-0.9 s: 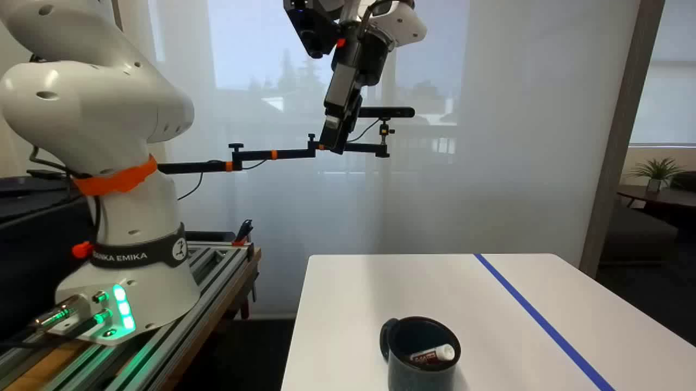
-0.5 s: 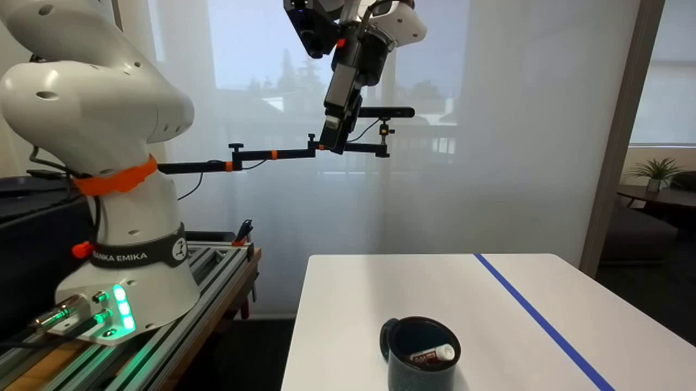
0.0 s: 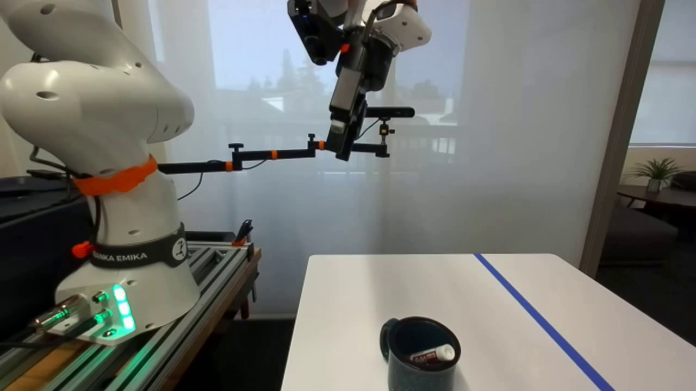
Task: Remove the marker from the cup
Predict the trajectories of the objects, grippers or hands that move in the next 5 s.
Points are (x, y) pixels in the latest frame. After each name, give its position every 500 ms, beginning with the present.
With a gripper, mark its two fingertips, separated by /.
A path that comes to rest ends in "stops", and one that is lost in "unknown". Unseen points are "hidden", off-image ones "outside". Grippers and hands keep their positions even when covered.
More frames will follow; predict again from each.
gripper: (333, 152)/(341, 160) (404, 228)/(415, 227) (401, 270)/(417, 261) (424, 277)/(438, 266) (434, 296)/(452, 280) (426, 324)/(449, 304) (435, 340)/(451, 325) (433, 349)/(447, 336) (426, 361)/(441, 348) (434, 371)/(443, 362) (441, 352)/(445, 347)

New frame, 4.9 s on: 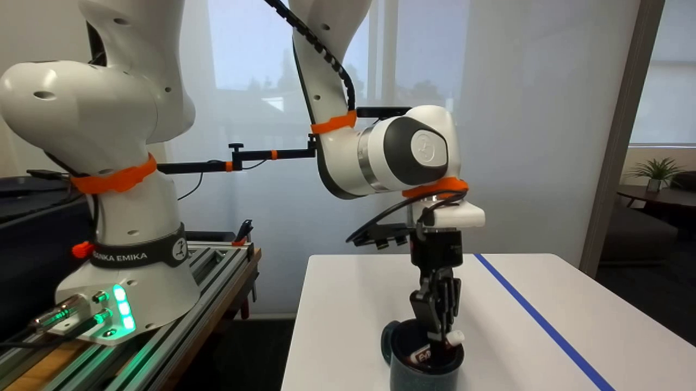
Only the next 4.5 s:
orange and white marker: (433, 350) (434, 307) (443, 250) (444, 287) (455, 322) (460, 332) stops
gripper: (440, 356)/(445, 351) (445, 309)/(450, 307) (454, 248)/(455, 247) (455, 280)/(454, 279) (468, 318)/(465, 315) (490, 302)/(479, 293) (477, 244)/(468, 246) (472, 203)/(460, 202) (467, 207)/(454, 200) (467, 207)/(454, 200)

